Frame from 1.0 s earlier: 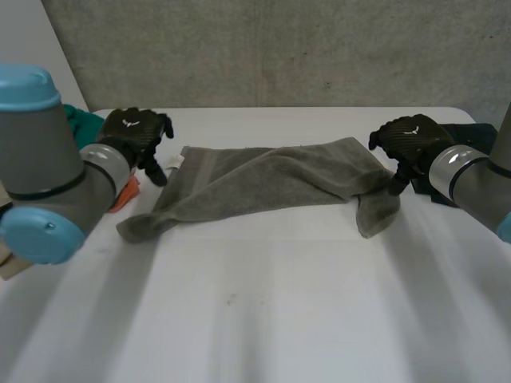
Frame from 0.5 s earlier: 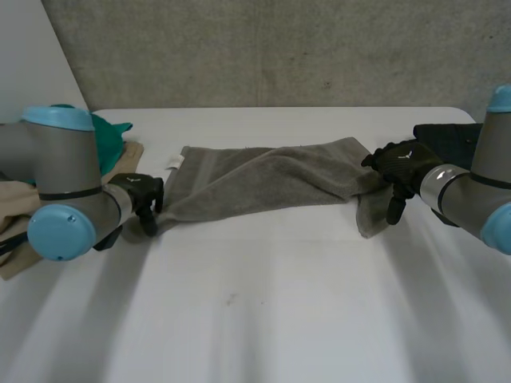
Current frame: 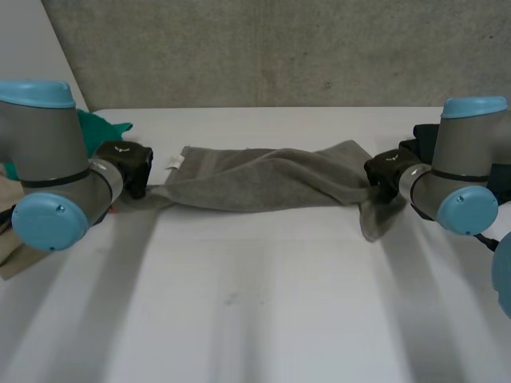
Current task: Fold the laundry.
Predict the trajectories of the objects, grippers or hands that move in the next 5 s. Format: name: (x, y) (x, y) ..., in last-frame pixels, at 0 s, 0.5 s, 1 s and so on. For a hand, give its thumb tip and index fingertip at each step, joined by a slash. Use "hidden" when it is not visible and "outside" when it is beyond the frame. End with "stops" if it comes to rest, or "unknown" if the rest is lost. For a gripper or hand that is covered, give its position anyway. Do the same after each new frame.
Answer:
grey towel: (271, 181) (279, 242) (265, 195) (250, 99) (255, 128) (263, 187) (265, 199) (278, 228) (273, 92) (268, 138) (285, 214)
left robot hand: (139, 196)/(145, 185) (152, 97)/(159, 86) (137, 15)/(152, 4) outside outside (126, 233)/(137, 182) (132, 243)/(144, 212) (108, 255)/(121, 238) outside (130, 161)/(139, 145) (118, 207)/(134, 192)
right robot hand: (382, 199)/(372, 185) (362, 303)/(311, 242) (319, 232)/(295, 171) (401, 51)/(389, 32) (399, 112)/(392, 86) (375, 234)/(371, 189) (378, 249)/(371, 226) (434, 288)/(399, 269) outside (409, 182)/(389, 154) (450, 231)/(415, 205)

